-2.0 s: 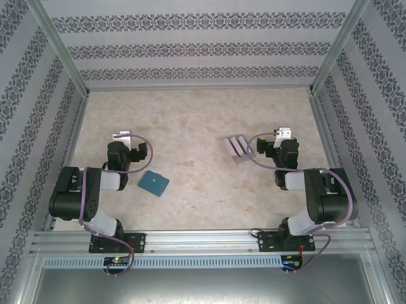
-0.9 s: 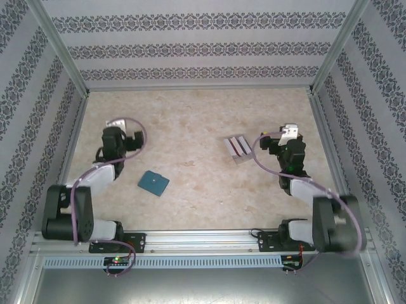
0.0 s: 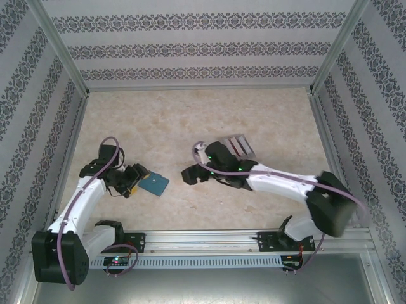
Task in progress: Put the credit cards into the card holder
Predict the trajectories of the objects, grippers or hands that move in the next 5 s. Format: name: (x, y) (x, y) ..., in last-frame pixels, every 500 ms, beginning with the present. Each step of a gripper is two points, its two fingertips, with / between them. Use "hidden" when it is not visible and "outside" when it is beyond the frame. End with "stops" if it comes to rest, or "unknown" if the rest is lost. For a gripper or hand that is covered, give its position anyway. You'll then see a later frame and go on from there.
teal card holder: (154, 183) (154, 183) (154, 182) (155, 181) (164, 178) (171, 176) (175, 176) (177, 174) (179, 172) (182, 172) (187, 175)
robot's left gripper: (137, 188)/(147, 176) (139, 191)/(146, 184) (142, 189)/(147, 182) (146, 183)/(151, 177) (153, 179)/(156, 176) (160, 178)/(165, 173) (167, 186)/(173, 182) (171, 182)/(171, 182) (174, 178)/(175, 178) stops
robot's right gripper: (184, 173)/(199, 166) (160, 174)/(167, 174) (162, 179)/(169, 180) (164, 186)/(167, 186) (167, 186)/(169, 187) (178, 174)/(187, 174) (178, 178)/(187, 179) (181, 176)/(189, 178) (184, 170)/(194, 171) (184, 167)/(186, 167) (192, 170)/(193, 170)

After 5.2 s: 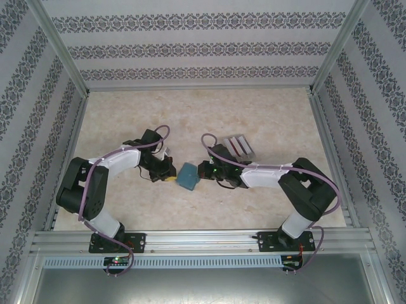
teal card holder: (188, 176) (186, 174) (185, 172) (184, 171) (183, 170) (184, 170) (185, 173) (186, 178) stops
robot's left gripper: (176, 178)/(176, 178) (170, 184)/(185, 176) (173, 180)/(187, 172) (172, 178)/(186, 172) (174, 176)/(182, 172) (169, 172)/(176, 170) (172, 175)/(173, 175) (173, 181)/(173, 181) stops
robot's right gripper: (199, 170)/(199, 170) (194, 166)/(195, 166) (193, 159)/(193, 159) (193, 159)/(194, 159) (195, 160)/(196, 160) (201, 162)/(201, 162) (204, 167)/(210, 167) (201, 169)/(213, 170) (197, 179)/(205, 182) (198, 183)/(204, 185) (192, 181)/(202, 184)

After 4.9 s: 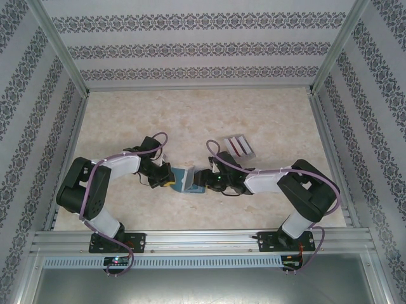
robot's left gripper: (174, 183)/(174, 183) (171, 184)/(182, 176) (169, 182)/(183, 172) (169, 181)/(182, 172) (170, 180)/(180, 174) (173, 180)/(177, 177) (176, 180)/(177, 179) (176, 180)/(177, 180) (176, 180)/(177, 180) (176, 180)/(178, 178) (173, 177)/(182, 166)
robot's right gripper: (194, 181)/(203, 184) (191, 180)/(201, 183) (193, 178)/(197, 179) (191, 175)/(196, 176) (190, 180)/(193, 180) (192, 181)/(194, 181) (192, 182)/(195, 183) (196, 187)/(200, 187) (196, 188)/(201, 189) (190, 187)/(199, 188) (184, 185)/(196, 185)

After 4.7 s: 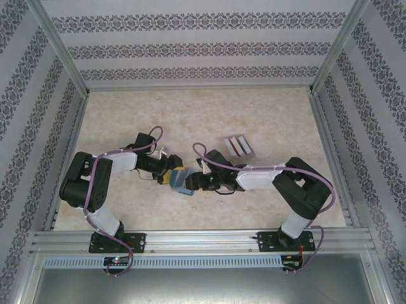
teal card holder: (182, 181) (181, 179) (184, 177) (179, 175) stops
robot's left gripper: (175, 178)/(184, 169) (173, 177)/(181, 165) (174, 172)/(177, 164) (165, 168)/(169, 151) (160, 169)/(164, 159) (160, 171)/(164, 166) (160, 171)/(163, 167) (160, 171)/(162, 169) (160, 171)/(162, 169) (160, 171)/(165, 164) (158, 168)/(165, 162)
robot's right gripper: (186, 185)/(197, 186) (181, 182)/(195, 182) (180, 173)/(197, 171) (174, 174)/(190, 170) (175, 172)/(193, 166) (191, 179)/(202, 178) (187, 179)/(196, 179) (188, 180)/(197, 181) (188, 180)/(198, 181) (185, 178)/(196, 180) (185, 178)/(195, 180)

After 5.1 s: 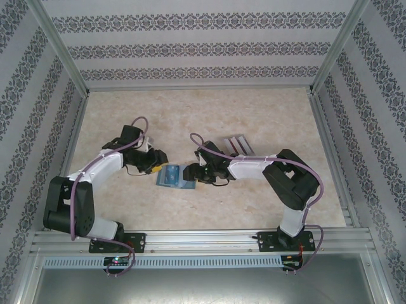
robot's left gripper: (162, 167)/(168, 163) (179, 178)/(180, 177) (183, 182)/(184, 181) (182, 178)/(184, 177) (173, 179)/(187, 176) (175, 178)/(192, 181) (175, 178)/(186, 180) (175, 178)/(190, 181) (175, 178)/(191, 184) (175, 174)/(191, 179) (177, 179)/(187, 182)
robot's right gripper: (185, 178)/(195, 180) (185, 177)/(195, 180) (185, 177)/(195, 180) (187, 176)/(196, 179) (198, 179)/(205, 182) (212, 167)/(218, 170) (217, 168)/(223, 171) (217, 168)/(224, 171) (218, 169)/(226, 173) (221, 171)/(229, 174) (221, 172)/(229, 175)

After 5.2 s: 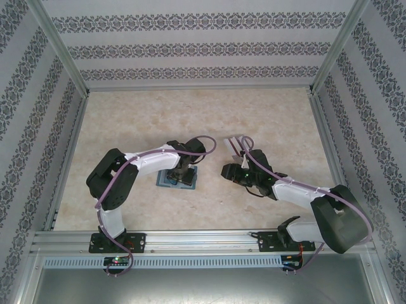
teal card holder: (176, 177) (176, 177) (176, 177) (175, 176) (173, 174) (173, 174) (173, 174) (173, 174) (174, 174) (179, 173) (185, 172)
robot's left gripper: (176, 179)/(187, 183) (175, 177)/(191, 183) (178, 179)/(188, 182) (175, 175)/(181, 178) (168, 173)/(173, 175) (156, 168)/(162, 169) (143, 169)/(153, 169) (140, 170)/(153, 167) (144, 177)/(157, 173) (158, 180)/(168, 176) (163, 181)/(172, 174)
robot's right gripper: (222, 171)/(229, 175) (224, 171)/(231, 175) (224, 171)/(231, 175) (223, 172)/(230, 175) (206, 171)/(210, 173) (190, 162)/(194, 165) (182, 166)/(189, 170) (185, 164)/(193, 168) (184, 167)/(191, 172) (179, 165)/(185, 168) (175, 160)/(181, 163)

